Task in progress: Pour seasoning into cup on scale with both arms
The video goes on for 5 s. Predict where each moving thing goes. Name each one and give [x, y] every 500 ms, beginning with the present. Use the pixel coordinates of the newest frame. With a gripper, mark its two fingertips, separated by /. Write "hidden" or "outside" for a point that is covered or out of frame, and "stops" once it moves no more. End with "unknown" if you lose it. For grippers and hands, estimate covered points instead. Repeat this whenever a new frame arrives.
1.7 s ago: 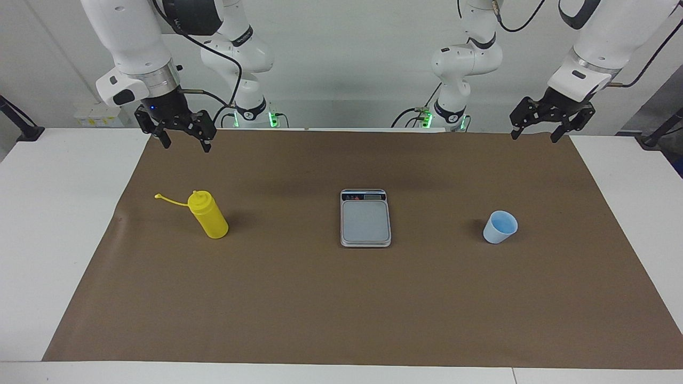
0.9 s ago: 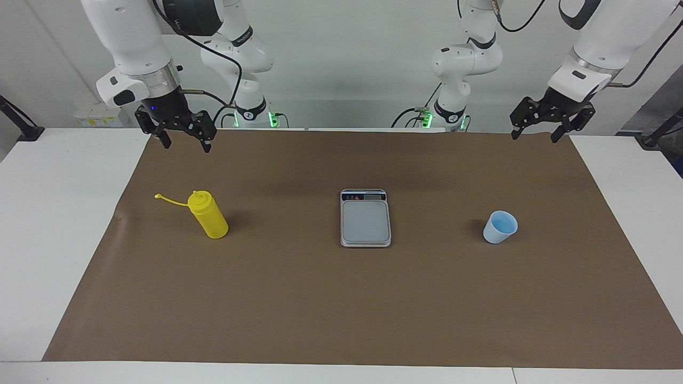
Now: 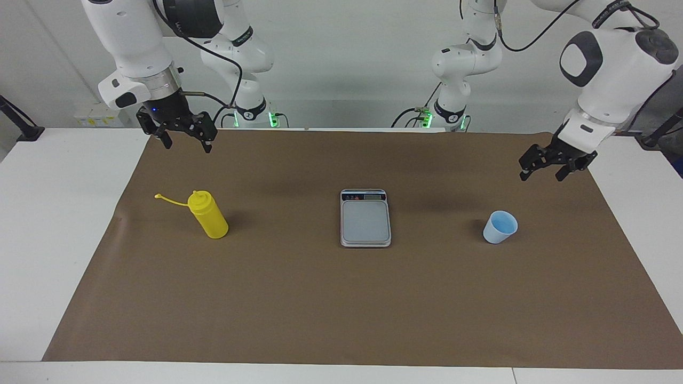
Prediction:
light blue cup: [499, 227] [499, 227] [499, 227] [499, 227] [499, 227] [499, 227] [509, 223] [486, 218] [452, 214] [394, 200] [373, 208]
robot's left gripper: [526, 178]/[559, 178] [517, 212]/[545, 208] [510, 219]/[534, 211] [505, 225]/[528, 217] [502, 227]/[524, 219] [509, 225]/[511, 225] [523, 219]/[524, 218] [487, 215]/[488, 215] [428, 204]/[429, 204] [395, 198]/[396, 198] [382, 208]/[383, 208]

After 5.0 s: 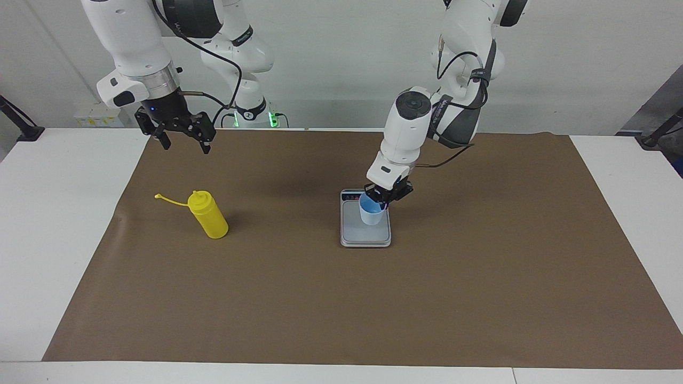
robot's left gripper: [382, 209]/[383, 209] [379, 211]/[379, 211] [377, 212]/[380, 212] [374, 215]/[396, 212] [414, 212]/[444, 206] [460, 193]/[493, 190] [500, 166]/[535, 165] [521, 142]/[559, 143] stops
robot's right gripper: [169, 147]/[206, 151] [169, 147]/[206, 151] [169, 147]/[206, 151] [168, 147]/[205, 151] [156, 161]/[192, 155] [155, 191]/[185, 173] [168, 218]/[192, 195] [186, 227]/[208, 204] [202, 233]/[221, 209] [212, 235]/[231, 210] [216, 235]/[234, 211]

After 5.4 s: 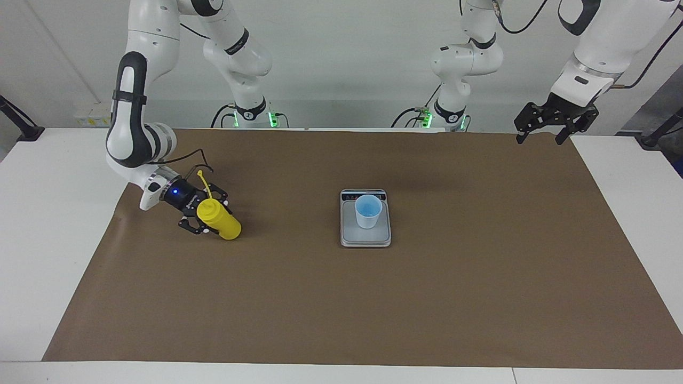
yellow squeeze bottle: [219, 218] [215, 220] [223, 214] [239, 201] [253, 192] [276, 193] [310, 211] [318, 216] [323, 220] [322, 219] [318, 215]
robot's right gripper: [221, 234]/[233, 216] [218, 234]/[230, 219] [228, 226]/[238, 211] [247, 216]/[255, 201] [246, 208]/[256, 194] [279, 207]/[287, 195] [312, 226]/[314, 215] [324, 230]/[321, 221] [330, 234]/[323, 226] [326, 230]/[318, 222] [325, 227]/[317, 219]

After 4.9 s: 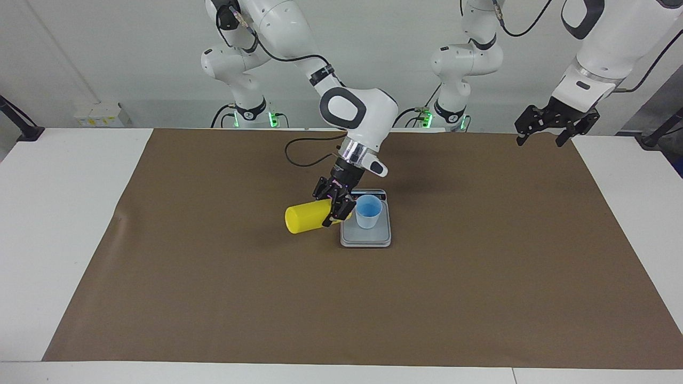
yellow squeeze bottle: [318, 215] [319, 214] [319, 214] [315, 212] [303, 204] [288, 196] [253, 203] [239, 203] [229, 203] [228, 206] [228, 211]
robot's right gripper: [324, 228]/[316, 219] [325, 227]/[317, 218] [325, 227]/[317, 218] [324, 225]/[317, 216] [304, 218]/[304, 209] [288, 210]/[294, 198] [259, 216]/[265, 202] [245, 217]/[253, 202] [234, 215]/[243, 202] [235, 220]/[244, 207] [235, 223]/[243, 210]

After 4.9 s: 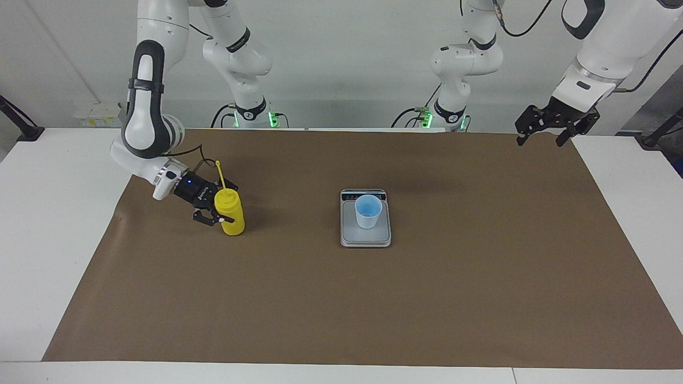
robot's right gripper: [235, 222]/[243, 210] [233, 224]/[244, 208] [218, 225]/[235, 201] [201, 218]/[213, 193] [170, 205]/[192, 180] [177, 179]/[210, 163] [157, 159]/[199, 152] [169, 148]/[209, 145] [183, 144]/[222, 143] [191, 144]/[229, 144] [191, 144]/[229, 144]

